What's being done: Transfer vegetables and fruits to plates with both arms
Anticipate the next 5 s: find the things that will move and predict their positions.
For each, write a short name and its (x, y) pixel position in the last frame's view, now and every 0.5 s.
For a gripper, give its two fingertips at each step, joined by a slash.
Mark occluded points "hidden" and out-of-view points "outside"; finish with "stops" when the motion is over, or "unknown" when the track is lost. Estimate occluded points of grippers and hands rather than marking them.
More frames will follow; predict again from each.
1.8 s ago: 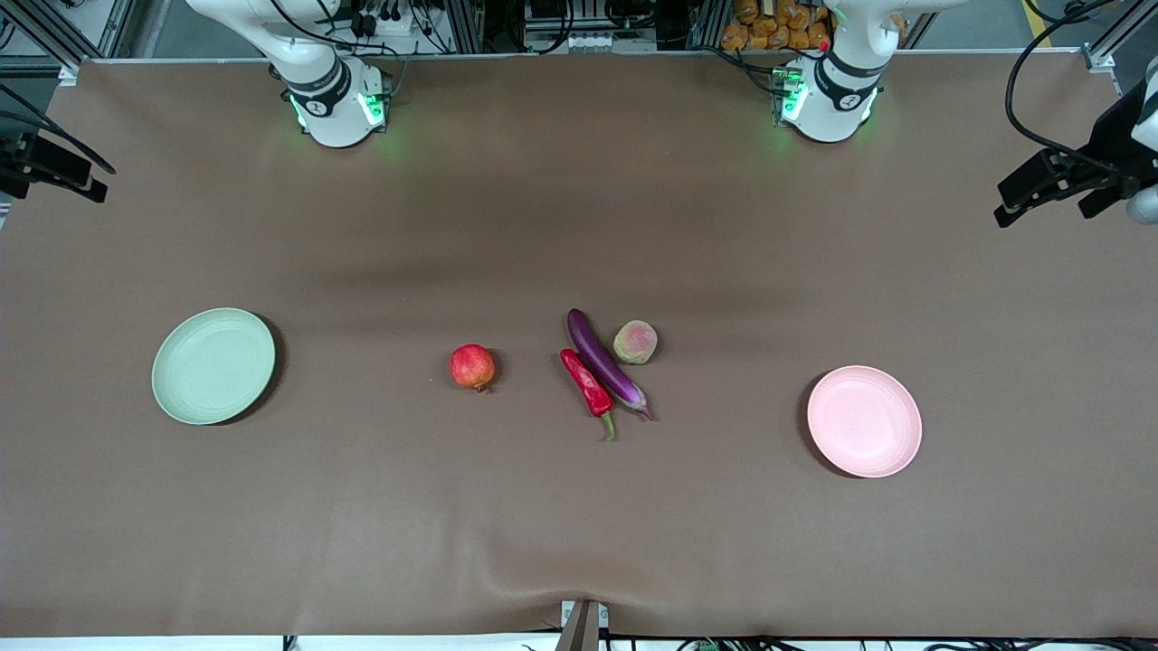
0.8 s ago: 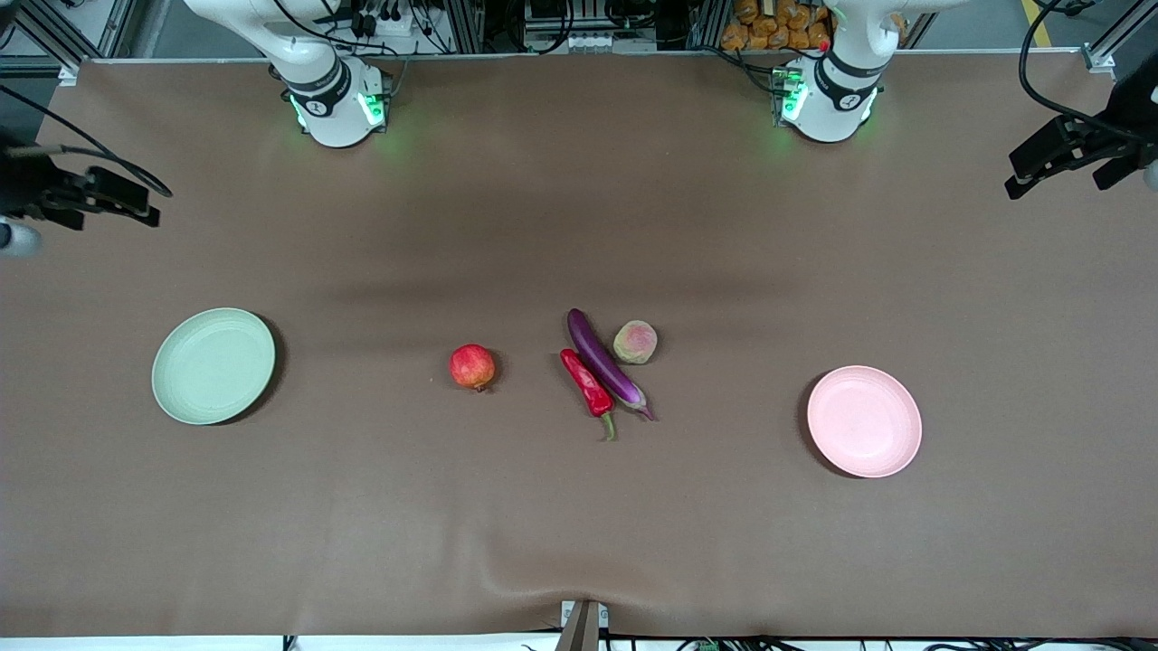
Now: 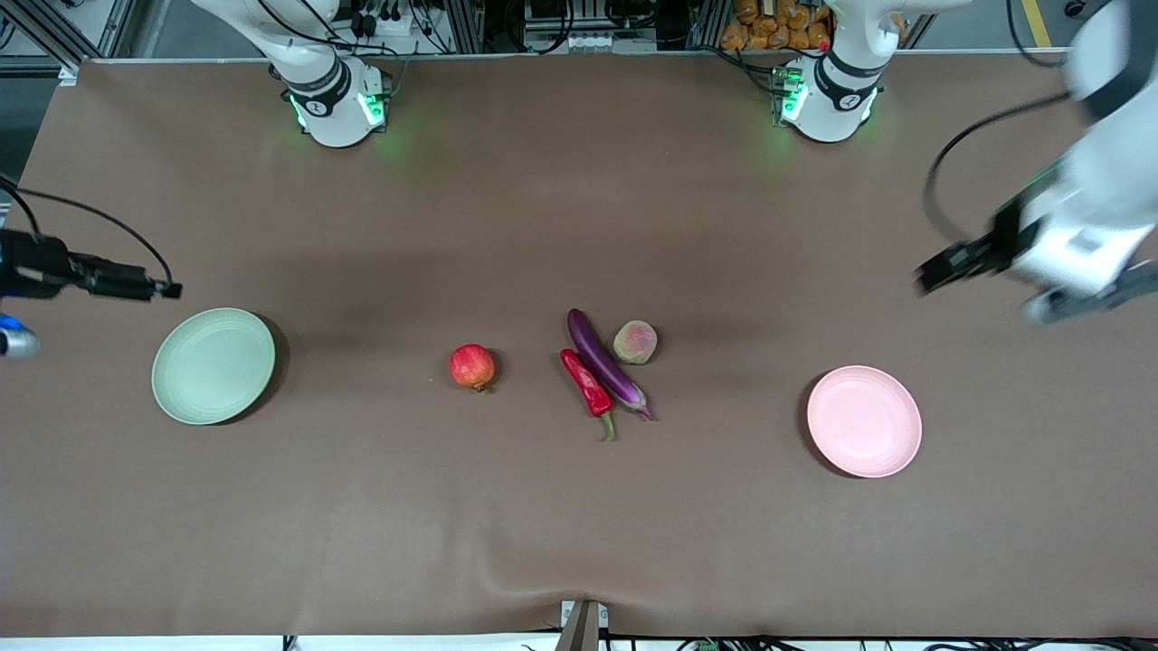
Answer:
red pomegranate: (472, 367) (472, 367) (472, 367) (472, 367) (453, 374) (429, 383) (384, 390) (287, 379) (216, 370) (245, 369) hidden
purple eggplant: (604, 362) (604, 362) (604, 362) (604, 362) (674, 378) (762, 398) (836, 420) (838, 428) (841, 433) stops
robot's left gripper: (927, 286)/(991, 266) (720, 383)/(764, 354) (632, 401)/(661, 378) (625, 406)/(651, 384) (629, 411)/(643, 400) (753, 436)/(770, 424) (864, 469)/(878, 458) (887, 471)/(899, 459) (861, 485)/(894, 454) (724, 462)/(759, 429) (610, 432)/(645, 403)
robot's right gripper: (145, 275)/(179, 290) (237, 322)/(246, 358) (342, 338)/(353, 376) (424, 337)/(436, 374) (450, 350)/(459, 388) (469, 359)/(477, 391) (369, 378)/(378, 409) (200, 374)/(223, 399) (179, 367)/(208, 391) (217, 402)/(246, 433) (344, 369)/(372, 407)

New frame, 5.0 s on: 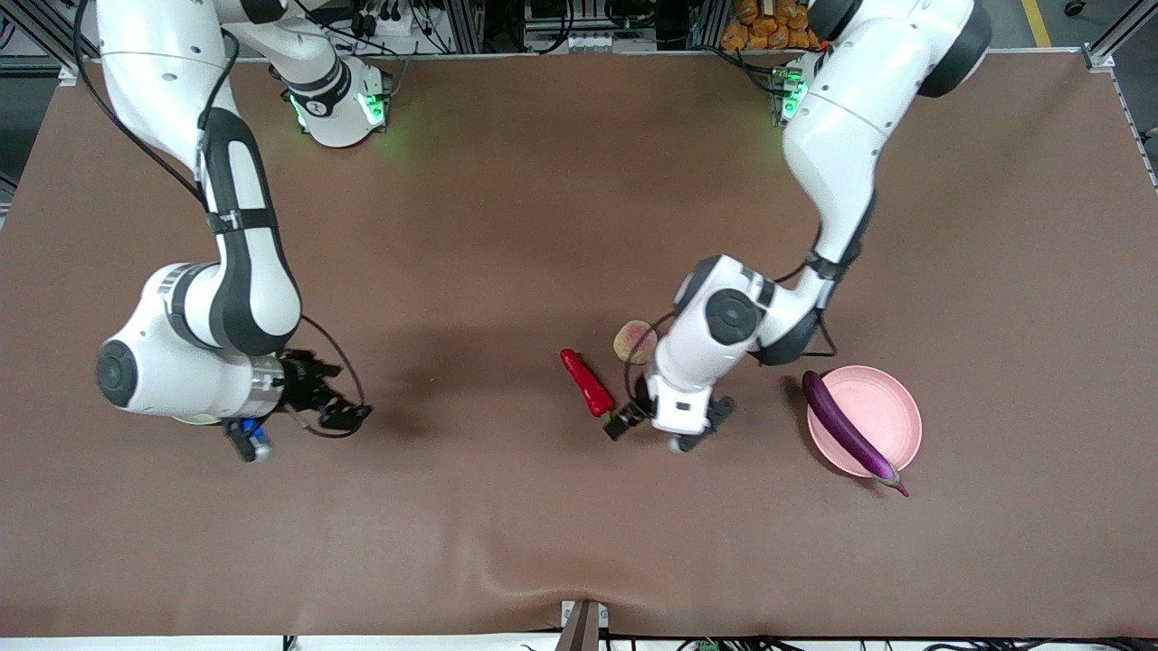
red chili pepper: (588, 387) (588, 387) (588, 385) (649, 414) (723, 415) (798, 414) (872, 412) (883, 413) stops
pink-green peach: (635, 342) hidden hidden (635, 342) (636, 342) (636, 343) (637, 344) (591, 380) (499, 429) (289, 436) (173, 395)
robot's left gripper: (616, 435)/(651, 406) (568, 397)/(604, 377) (578, 392)/(598, 382) (633, 423)/(649, 414) (852, 426)/(867, 416) (893, 424)/(906, 412) (898, 432)/(936, 402) (1002, 372)/(1062, 347) (1047, 294)/(1126, 279) (1056, 269)/(1134, 258) (1049, 232)/(1123, 220)
robot's right gripper: (336, 374)/(364, 411) (406, 308)/(432, 346) (471, 262)/(495, 295) (519, 282)/(533, 318) (591, 308)/(594, 349) (623, 320)/(624, 360) (629, 327)/(631, 363) (624, 350)/(623, 382) (489, 414)/(491, 451) (269, 427)/(281, 459) (139, 390)/(166, 410)

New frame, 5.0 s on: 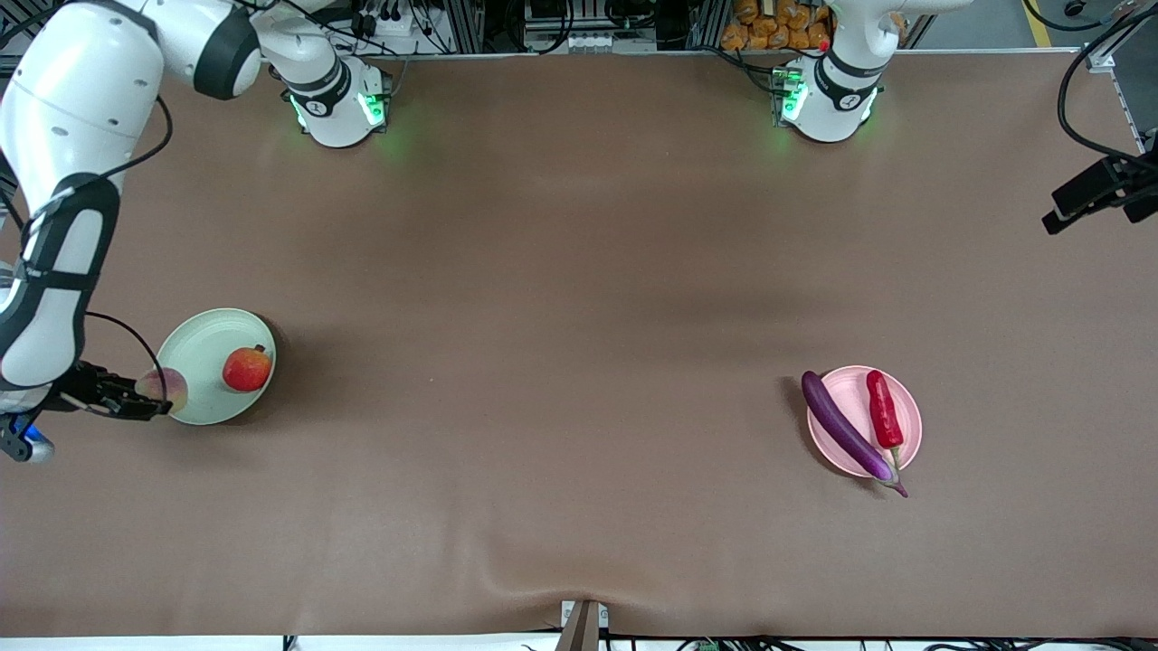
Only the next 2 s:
pink-green peach: (163, 391) (178, 392) (190, 392) stops
robot's left gripper: (1048, 228)/(1123, 216) (1030, 217)/(1105, 207) (1033, 211)/(1107, 201) (1029, 210)/(1103, 199) (1008, 185)/(1088, 175)
robot's right gripper: (137, 387)/(164, 406) (167, 365)/(199, 387) (143, 374)/(180, 384) (193, 356)/(229, 345) (146, 286)/(192, 266)

